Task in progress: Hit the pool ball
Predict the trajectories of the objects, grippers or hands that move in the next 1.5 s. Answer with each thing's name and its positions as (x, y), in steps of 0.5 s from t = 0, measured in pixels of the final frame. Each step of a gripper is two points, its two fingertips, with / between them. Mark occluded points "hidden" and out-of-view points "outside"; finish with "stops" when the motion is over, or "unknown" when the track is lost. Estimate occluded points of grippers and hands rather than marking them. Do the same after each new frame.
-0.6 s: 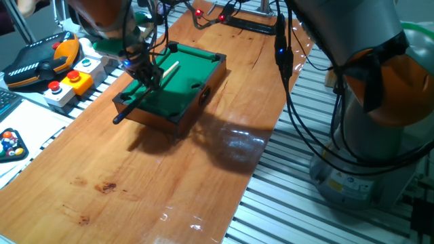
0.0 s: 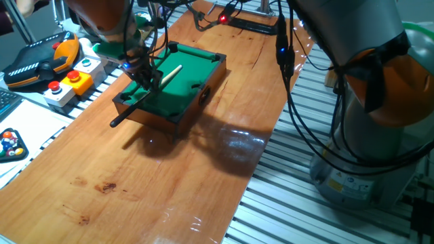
gripper: (148, 87)/(154, 89) (145, 79)/(149, 80) (145, 73)/(145, 73) (145, 72)/(145, 72)

